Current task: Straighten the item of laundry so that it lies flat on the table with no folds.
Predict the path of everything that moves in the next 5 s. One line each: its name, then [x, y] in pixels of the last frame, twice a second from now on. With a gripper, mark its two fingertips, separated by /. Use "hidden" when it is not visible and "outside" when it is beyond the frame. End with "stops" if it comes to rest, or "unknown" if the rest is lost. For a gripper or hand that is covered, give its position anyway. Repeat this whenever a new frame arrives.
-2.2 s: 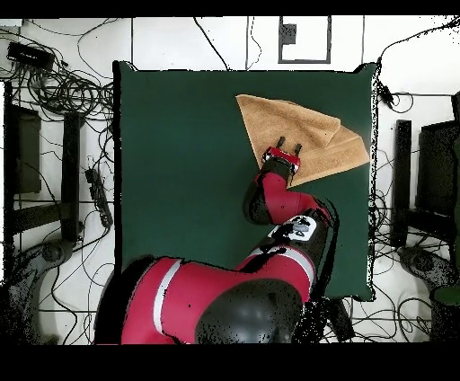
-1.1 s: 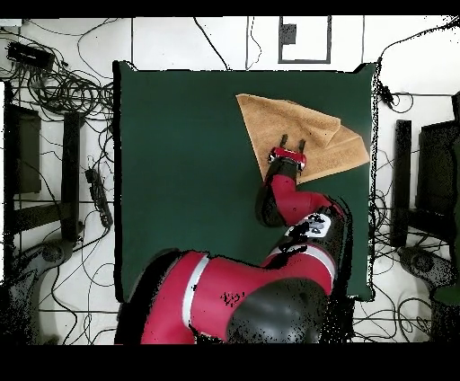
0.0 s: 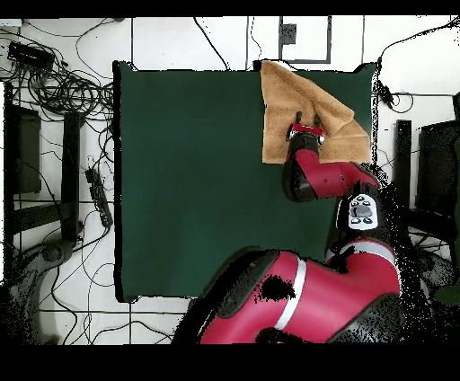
tan towel: [309, 120] [309, 117] [302, 120] [293, 123] [282, 130] [269, 140] [261, 148] stops
gripper: [302, 111]/[315, 114] [303, 107]/[316, 112] [293, 112]/[304, 119] [284, 115]/[295, 122] [275, 120]/[285, 128] [259, 134]/[270, 141] [251, 146]/[262, 153] [250, 153]/[261, 161] [251, 152]/[262, 159] [252, 151]/[263, 158] [253, 149]/[265, 156]

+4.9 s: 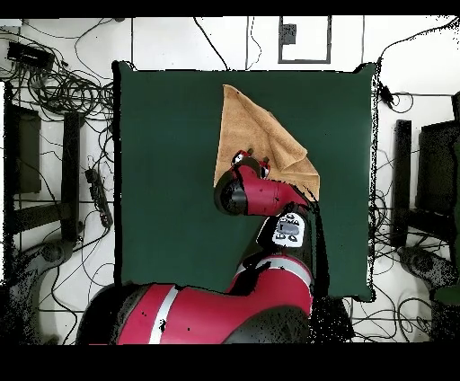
tan towel: [262, 150] [269, 146] [276, 144] [280, 144] [280, 144] [283, 142] [290, 138] stops
gripper: [253, 149]/[264, 156] [257, 147]/[268, 154] [273, 144]/[284, 152] [281, 146]/[291, 155] [280, 160]/[290, 169] [289, 161]/[299, 170] [296, 155]/[306, 162] [300, 153]/[311, 162] [308, 155]/[319, 164] [307, 143]/[318, 151] [305, 141]/[316, 149]

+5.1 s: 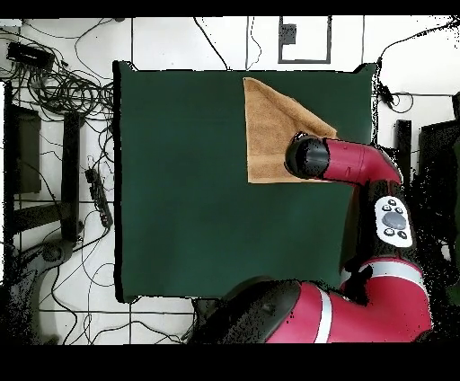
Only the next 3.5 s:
tan towel: [293, 137] [295, 134] [298, 129] stops
gripper: [306, 141]/[317, 149] [315, 122]/[327, 129] [330, 91]/[343, 96] [329, 87]/[342, 92] [342, 72]/[356, 75] [367, 48]/[384, 49] [393, 43]/[408, 51] [397, 51]/[411, 60]

